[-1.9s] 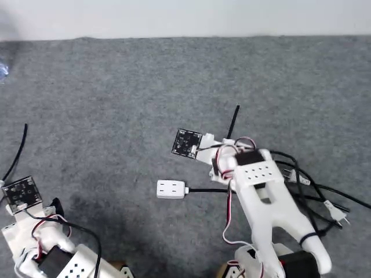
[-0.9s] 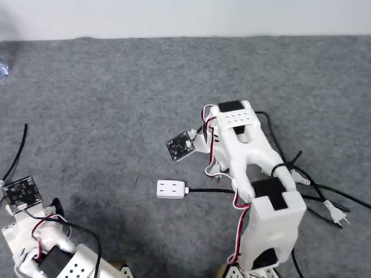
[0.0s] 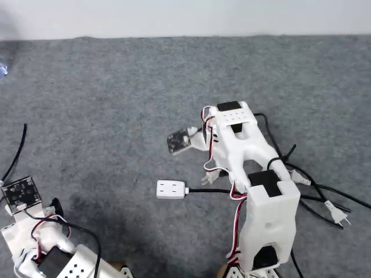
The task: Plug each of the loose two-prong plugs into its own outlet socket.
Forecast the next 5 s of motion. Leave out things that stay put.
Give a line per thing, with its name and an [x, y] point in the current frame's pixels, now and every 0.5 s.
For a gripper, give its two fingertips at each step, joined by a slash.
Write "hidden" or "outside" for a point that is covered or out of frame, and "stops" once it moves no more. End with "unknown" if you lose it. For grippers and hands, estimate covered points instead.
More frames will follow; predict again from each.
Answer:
white two-prong plug: [212, 175] [216, 164] [217, 166] [213, 162] [209, 159] [208, 158] [207, 159] stops
right gripper: [228, 168]/[223, 156] [230, 165]/[231, 154] [232, 167]/[234, 149] [226, 165]/[227, 148] [220, 163]/[220, 146] [219, 164]/[214, 147] [218, 164]/[212, 148] [216, 163]/[211, 150] [216, 163]/[211, 151] [212, 163]/[208, 153] [209, 163]/[207, 155]

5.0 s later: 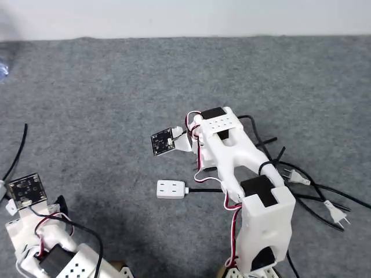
white two-prong plug: [205, 160] [200, 155] hidden hidden hidden hidden hidden hidden hidden hidden hidden
left gripper: [35, 195]/[62, 195] [37, 195]/[64, 195] [71, 182]/[101, 183] [107, 153]/[146, 158] [132, 149]/[173, 159] [146, 151]/[185, 165] [145, 152]/[183, 167] [140, 153]/[177, 167] [107, 165]/[145, 160] [65, 189]/[103, 176] [54, 197]/[92, 184]
right gripper: [209, 163]/[207, 155] [204, 159]/[204, 151] [207, 157]/[209, 149] [205, 176]/[209, 168] [199, 178]/[203, 171] [194, 175]/[198, 169] [189, 175]/[193, 168] [185, 176]/[189, 169] [186, 176]/[189, 169] [175, 176]/[175, 169] [169, 178]/[166, 170]

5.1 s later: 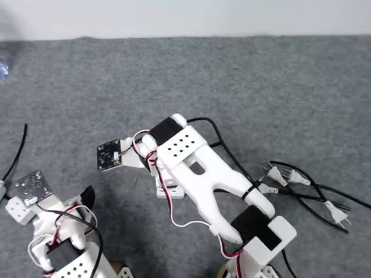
white two-prong plug: hidden hidden hidden hidden hidden hidden hidden [200, 167] [194, 169] [183, 172] [172, 174]
left gripper: [53, 197]/[91, 185] [53, 197]/[91, 185] [53, 197]/[91, 185] [53, 197]/[91, 185] [53, 197]/[91, 185] [53, 197]/[91, 185] [56, 196]/[94, 185] [60, 195]/[99, 184] [69, 192]/[108, 183] [82, 188]/[121, 181] [94, 183]/[133, 180]
right gripper: [168, 178]/[165, 170] [168, 178]/[165, 170] [166, 178]/[163, 170] [166, 178]/[163, 170] [167, 178]/[164, 170] [168, 178]/[165, 170] [181, 176]/[180, 168] [197, 174]/[197, 166] [197, 174]/[198, 166] [187, 177]/[188, 168] [176, 179]/[177, 171]

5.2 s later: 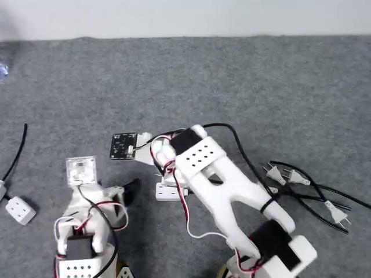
left gripper: [99, 182]/[139, 179] [110, 170]/[150, 170] [107, 166]/[148, 163] [108, 165]/[148, 163] [108, 164]/[148, 163] [105, 165]/[145, 162] [99, 167]/[139, 161] stops
right gripper: [172, 180]/[173, 171] [169, 179]/[169, 170] [170, 178]/[170, 170] [166, 175]/[167, 166] [162, 172]/[163, 163] [163, 170]/[164, 160] [167, 169]/[169, 157] [188, 178]/[190, 163] [193, 182]/[193, 165] [176, 180]/[173, 162] [166, 179]/[164, 163]

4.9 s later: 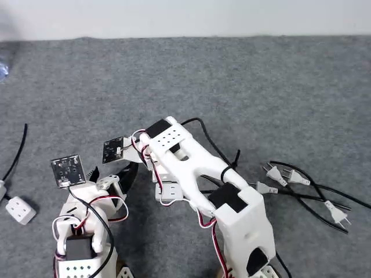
right gripper: [165, 180]/[162, 163] [171, 176]/[169, 163] [172, 161]/[170, 146] [174, 163]/[171, 148] [172, 175]/[170, 160] [169, 172]/[168, 160] [166, 172]/[165, 160] [165, 171]/[164, 160] [165, 169]/[165, 157] [168, 166]/[168, 155] [168, 168]/[168, 155]

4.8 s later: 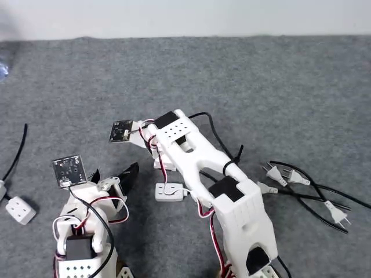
right gripper: [168, 167]/[168, 155] [174, 169]/[172, 155] [195, 169]/[190, 153] [193, 163]/[189, 147] [194, 159]/[191, 144] [196, 156]/[193, 141] [197, 154]/[194, 138] [189, 167]/[193, 153] [192, 162]/[198, 148] [192, 164]/[197, 151] [191, 165]/[196, 153]

